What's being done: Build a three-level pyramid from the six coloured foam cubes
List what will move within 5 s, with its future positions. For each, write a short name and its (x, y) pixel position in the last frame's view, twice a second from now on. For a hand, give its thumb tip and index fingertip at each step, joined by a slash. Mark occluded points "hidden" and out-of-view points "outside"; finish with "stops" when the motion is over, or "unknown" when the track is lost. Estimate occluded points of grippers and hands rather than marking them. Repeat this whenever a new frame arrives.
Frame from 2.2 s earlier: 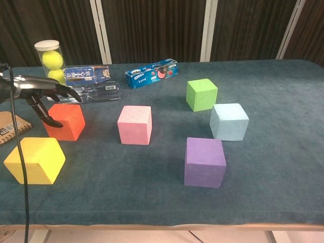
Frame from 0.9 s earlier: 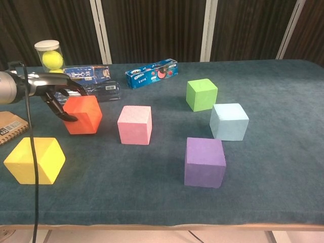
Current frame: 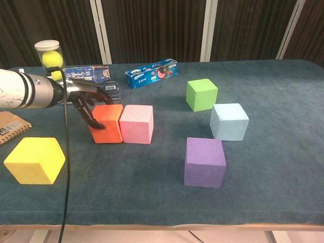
left robot hand: (104, 128)/(112, 105) (106, 127)/(114, 104) (107, 127)/(115, 105) (108, 130)/(116, 105) (104, 133)/(118, 103) (99, 132)/(116, 100) outside outside outside outside outside
right robot hand: outside outside outside outside outside outside (296, 104)/(274, 60) (167, 120)/(159, 85) (145, 126)/(144, 94) (141, 129)/(141, 105) (142, 128)/(140, 104)

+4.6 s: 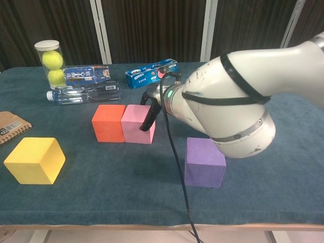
light blue foam cube: hidden (229, 122) (229, 122) (229, 122) (229, 122) (229, 122) (229, 122) (229, 122) (229, 122) (222, 118) (202, 116)
right robot hand: (141, 129)/(141, 105) (142, 128)/(140, 104) (140, 128)/(138, 104) (139, 127)/(137, 104) (138, 127)/(137, 104) (138, 130)/(136, 100) (150, 120)/(145, 87) (208, 119)/(194, 87) (238, 126)/(221, 95) (231, 124)/(220, 97) (209, 121)/(202, 97)

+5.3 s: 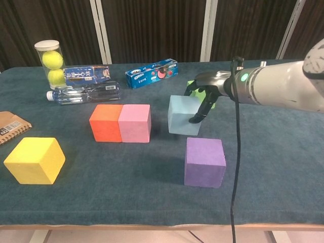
light blue foam cube: (185, 115) (179, 118) (177, 121) (173, 121) (169, 122) (164, 123) (163, 123) (161, 123) (158, 124) stops
right robot hand: (190, 121)/(185, 96) (183, 124)/(181, 100) (181, 126)/(179, 102) (177, 126)/(176, 102) (172, 126)/(171, 103) (168, 128)/(167, 105) (166, 128)/(165, 104) (164, 128)/(164, 105) (161, 129)/(161, 105) (159, 130)/(159, 105) (163, 125)/(160, 96)

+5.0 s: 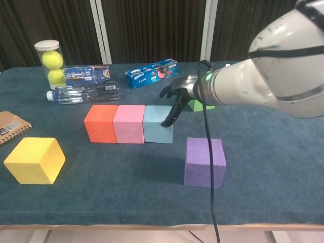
yellow foam cube: (35, 160) (35, 160) (35, 160) (35, 160) (37, 160) (40, 151) (53, 111) (95, 88) (107, 94) (109, 98) (109, 100)
left robot hand: outside outside outside (11, 178)/(43, 124) (25, 177)/(50, 136) (34, 166)/(53, 128) (48, 124)/(64, 87) (91, 98)/(103, 65) (104, 103)/(114, 72) (106, 106)/(116, 77) (106, 108)/(116, 79)
right robot hand: (163, 125)/(160, 96) (218, 99)/(206, 66) (278, 89)/(262, 53) (292, 91)/(273, 59) (298, 91)/(278, 60) (304, 91)/(282, 60) (306, 86)/(286, 56) (303, 74)/(282, 46) (305, 68)/(286, 42) (306, 68)/(287, 43) (306, 70)/(287, 45)

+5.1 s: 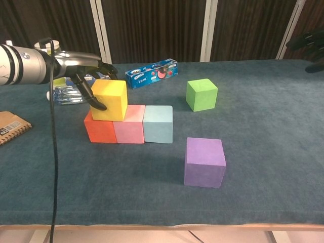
left robot hand: (106, 108)/(116, 80) (107, 108)/(118, 80) (107, 107)/(119, 79) (104, 105)/(120, 78) (103, 104)/(121, 76) (91, 103)/(112, 72) (47, 101)/(74, 62) outside outside outside outside
right robot hand: (306, 70)/(287, 46) (310, 71)/(294, 48) (313, 70)/(297, 48) (313, 71)/(297, 49) (314, 68)/(297, 46) (315, 63)/(296, 40) (298, 63)/(278, 36) (208, 79)/(200, 49) (128, 100)/(132, 68) (117, 100)/(124, 70) (117, 102)/(123, 78)

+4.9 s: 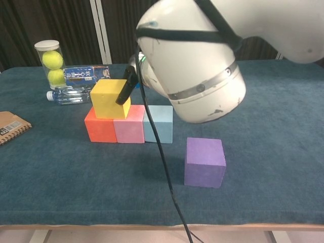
right robot hand: (118, 102)/(123, 78) (115, 102)/(121, 78) (114, 99)/(120, 75) (117, 101)/(123, 77) (119, 102)/(124, 78) (120, 102)/(125, 78) (121, 104)/(126, 77) (121, 106)/(126, 75) (144, 95)/(144, 60) (226, 124)/(213, 83) (228, 162)/(214, 119)

